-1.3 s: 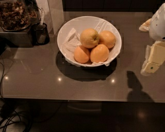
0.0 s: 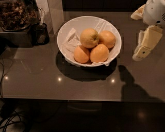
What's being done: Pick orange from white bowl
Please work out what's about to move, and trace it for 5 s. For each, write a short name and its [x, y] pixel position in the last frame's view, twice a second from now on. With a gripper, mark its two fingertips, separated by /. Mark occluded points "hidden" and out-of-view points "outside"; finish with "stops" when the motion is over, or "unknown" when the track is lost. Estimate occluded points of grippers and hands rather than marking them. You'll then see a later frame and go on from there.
yellowish orange: [90, 38] [90, 38] [90, 38] [90, 38] [90, 38] [90, 38] [90, 38] [90, 38] [89, 38] [92, 39] [101, 42]
robot gripper: [131, 17]/[135, 59] [125, 15]/[129, 56] [108, 11]/[114, 47] [104, 13]/[110, 48] [93, 20]/[100, 51] [90, 23]/[95, 50] [87, 27]/[91, 50] [85, 29]/[87, 49] [85, 30]/[87, 48] [87, 30]/[90, 49] [93, 31]/[99, 53]

